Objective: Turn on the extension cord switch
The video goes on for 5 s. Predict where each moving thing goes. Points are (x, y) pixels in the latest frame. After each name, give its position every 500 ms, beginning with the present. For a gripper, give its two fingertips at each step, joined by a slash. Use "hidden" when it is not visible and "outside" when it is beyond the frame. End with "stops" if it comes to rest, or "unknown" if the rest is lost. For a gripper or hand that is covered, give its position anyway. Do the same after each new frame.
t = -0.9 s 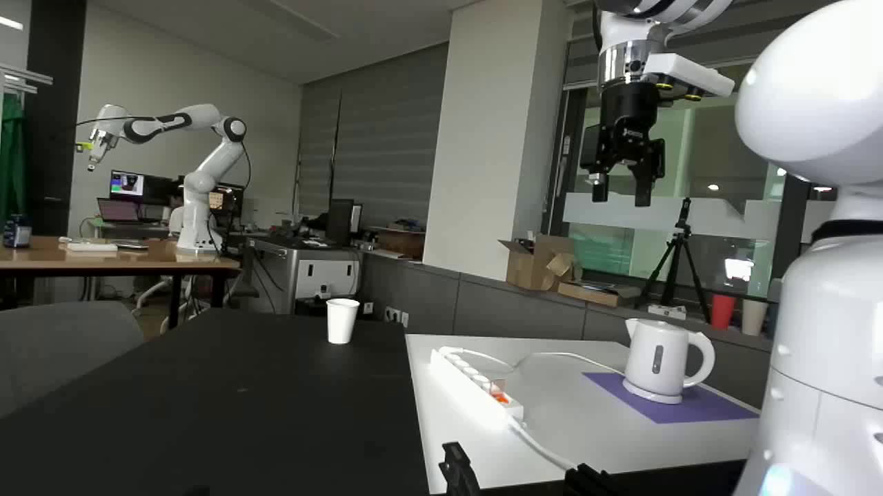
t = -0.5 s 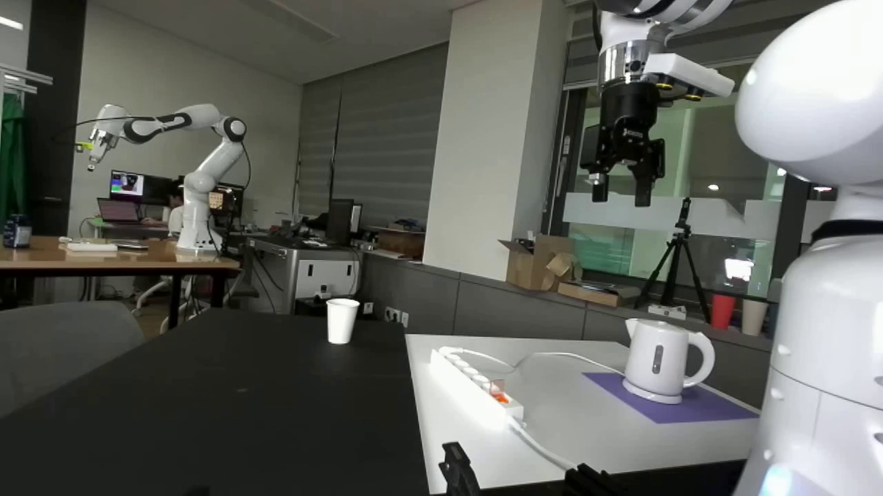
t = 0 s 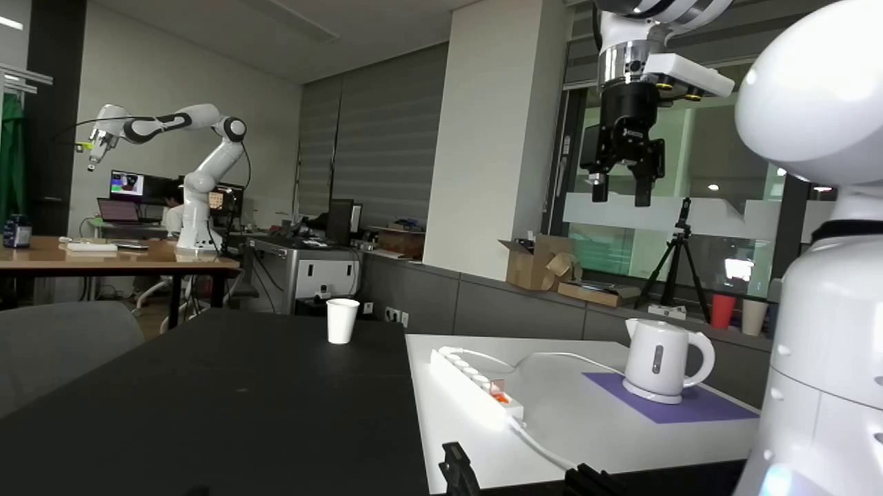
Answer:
gripper: (639, 205)/(600, 201) (610, 215)/(577, 217) (570, 262)/(553, 265) (526, 287)/(525, 287) (510, 297)/(510, 297) (510, 297)/(510, 297) (509, 302)/(508, 302) (507, 334)/(507, 334) (497, 363)/(497, 363) (494, 381)/(493, 381) (496, 391)/(496, 391)

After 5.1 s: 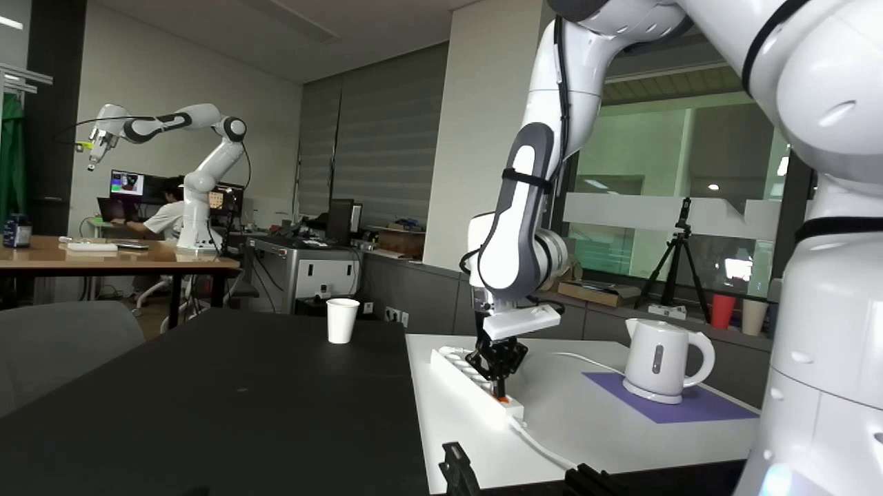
white power strip with red switch: (476, 384) (476, 384) (479, 384) (479, 385) (488, 387) (495, 387) stops
gripper: (498, 393)/(497, 394) (499, 399)/(498, 399) (503, 397)/(503, 397) (503, 397)/(503, 397) (517, 397)/(516, 397) (527, 398)/(526, 398) (531, 399)/(531, 399) (532, 399)/(532, 399) (527, 378)/(527, 378) (535, 340)/(534, 340) (544, 324)/(540, 324)

